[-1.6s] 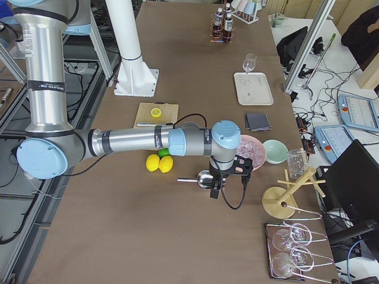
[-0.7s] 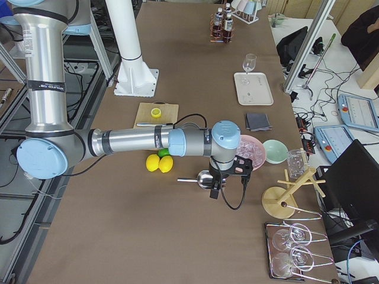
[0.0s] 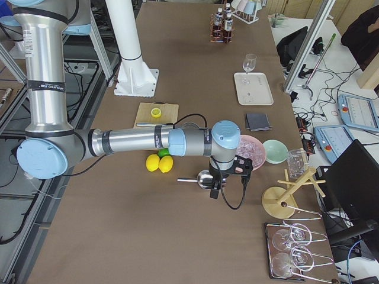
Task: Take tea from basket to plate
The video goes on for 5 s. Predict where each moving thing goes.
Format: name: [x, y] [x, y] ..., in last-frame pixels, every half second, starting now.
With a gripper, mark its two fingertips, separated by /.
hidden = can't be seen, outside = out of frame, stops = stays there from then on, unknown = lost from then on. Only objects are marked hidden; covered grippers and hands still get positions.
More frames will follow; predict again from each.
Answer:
robot's left gripper: outside outside outside outside outside outside outside outside outside outside [226, 0]/[224, 0]

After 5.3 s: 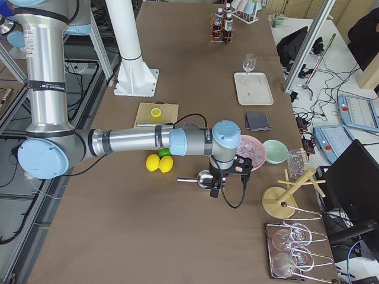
tea bottle with white cap: [227, 28] [227, 28] [227, 28] [227, 29] [226, 31] [224, 33] [222, 36] [220, 44] [218, 52] [214, 62] [209, 72]
copper wire basket: [221, 28] [220, 27] [219, 26] [220, 27] [219, 29] [217, 31] [215, 34] [212, 42] [209, 50] [205, 59] [199, 69]
tea bottle with white cap: [217, 23] [216, 22] [216, 21] [216, 22] [215, 23] [214, 24] [212, 27] [209, 35] [205, 43] [199, 54] [193, 65]
tea bottle with white cap: [226, 18] [226, 16] [226, 16] [226, 16] [226, 18] [226, 20] [226, 22] [222, 29] [218, 36] [212, 47] [206, 58]
robot's left gripper: [226, 0]/[224, 0] outside outside outside [227, 1]/[225, 1] [227, 2]/[225, 2] [225, 2]/[222, 2] [222, 6]/[220, 6] [219, 17]/[216, 17] [213, 30]/[210, 30] [205, 41]/[202, 42]
robot's right gripper: [219, 175]/[214, 195] [218, 174]/[214, 194] [217, 174]/[214, 193] [217, 174]/[214, 193] [217, 173]/[214, 192] [218, 173]/[214, 192] [218, 173]/[214, 192] [216, 170]/[214, 188] [223, 154]/[226, 171] [232, 125]/[241, 140] [225, 94]/[237, 106]

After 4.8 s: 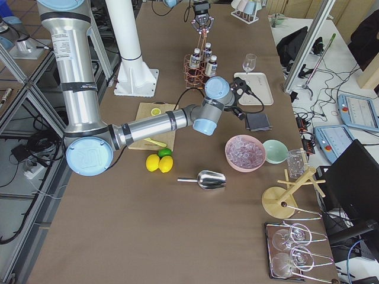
tea bottle with white cap: [210, 71] [208, 74] [207, 77] [207, 79] [207, 79] [207, 79] [207, 79] [207, 79] [207, 79] [207, 79] [208, 74]
robot's left gripper: [207, 39]/[204, 40] [204, 43]/[201, 43] [202, 45]/[199, 46] stops
robot's right gripper: [228, 104]/[240, 117] [214, 76]/[226, 86] [204, 63]/[216, 71] [202, 61]/[215, 68] [204, 62]/[216, 69] [205, 60]/[217, 66] [204, 62]/[217, 67] [205, 60]/[216, 65] [206, 61]/[215, 64] [207, 61]/[214, 64] [210, 61]/[214, 63]

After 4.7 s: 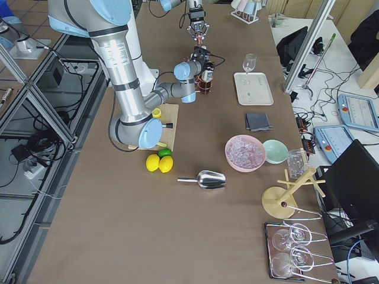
tea bottle with white cap: [207, 79] [209, 70] [212, 62] [221, 61] [234, 67] [245, 72] [256, 77] [258, 81] [257, 84] stops
copper wire basket: [198, 75] [199, 74] [199, 74] [199, 74] [200, 70] [203, 62] [206, 54] [211, 45] [216, 35] [220, 28] [223, 26]
tea bottle with white cap: [192, 69] [192, 69] [192, 69] [192, 69] [194, 65] [197, 57] [200, 48] [205, 39] [211, 30] [217, 23] [219, 21]
tea bottle with white cap: [203, 62] [203, 62] [203, 62] [203, 62] [205, 58] [208, 50] [211, 42] [217, 33] [223, 25] [229, 19] [230, 17]
robot's left gripper: [202, 46]/[199, 46] [202, 46]/[199, 46] [202, 46]/[199, 46] [202, 46]/[199, 46] [204, 43]/[201, 44] [210, 34]/[207, 34] [211, 24]/[208, 24] [216, 13]/[213, 14] [222, 5]/[219, 5] outside outside
robot's right gripper: [209, 62]/[214, 64] [211, 57]/[216, 59] [215, 44]/[219, 46] [223, 38]/[228, 41] [246, 50]/[251, 53] [263, 57]/[267, 60] [265, 60]/[269, 63] [266, 65]/[269, 68] [264, 67]/[267, 70] [263, 67]/[267, 70] [260, 62]/[268, 69]

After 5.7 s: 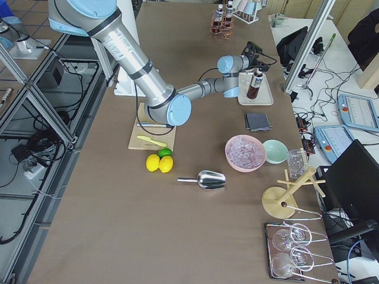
robot's right gripper: [259, 57]/[270, 66] [252, 62]/[262, 71] [251, 78]/[259, 87] [255, 110]/[262, 122] [239, 142]/[243, 158] [219, 161]/[218, 179] [212, 175]/[209, 195] [210, 180]/[206, 200] stops

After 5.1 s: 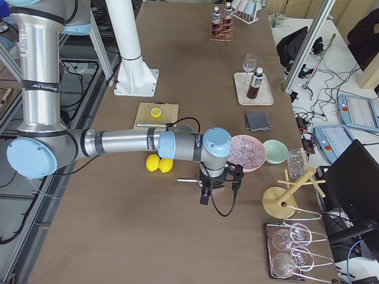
robot's left gripper: outside outside outside outside outside outside outside stops

